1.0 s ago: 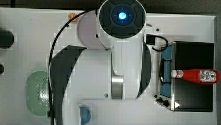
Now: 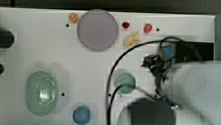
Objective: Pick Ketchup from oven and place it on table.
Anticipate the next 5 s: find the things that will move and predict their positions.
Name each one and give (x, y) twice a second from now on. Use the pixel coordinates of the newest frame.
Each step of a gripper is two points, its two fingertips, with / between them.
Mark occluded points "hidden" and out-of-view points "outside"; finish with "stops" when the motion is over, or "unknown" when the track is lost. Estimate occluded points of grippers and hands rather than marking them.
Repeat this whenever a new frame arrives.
red ketchup bottle: hidden (196, 76) (196, 76) (196, 75) (195, 73) (193, 71) (161, 60) hidden hidden (115, 64) (110, 63)
gripper: (161, 91)/(149, 66) (185, 86)/(182, 64) (210, 86)/(210, 65) (202, 87)/(203, 70) (198, 84)/(199, 69) (196, 80)/(196, 67) (173, 64)/(170, 49) (103, 54)/(93, 43) (120, 73)/(113, 64) (122, 74)/(117, 66) (120, 74)/(112, 63)

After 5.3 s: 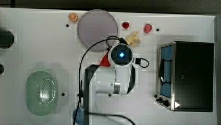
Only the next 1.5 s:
gripper: (122, 66)/(113, 53) (122, 53)/(110, 36) (127, 56)/(112, 35) (134, 65)/(120, 44)

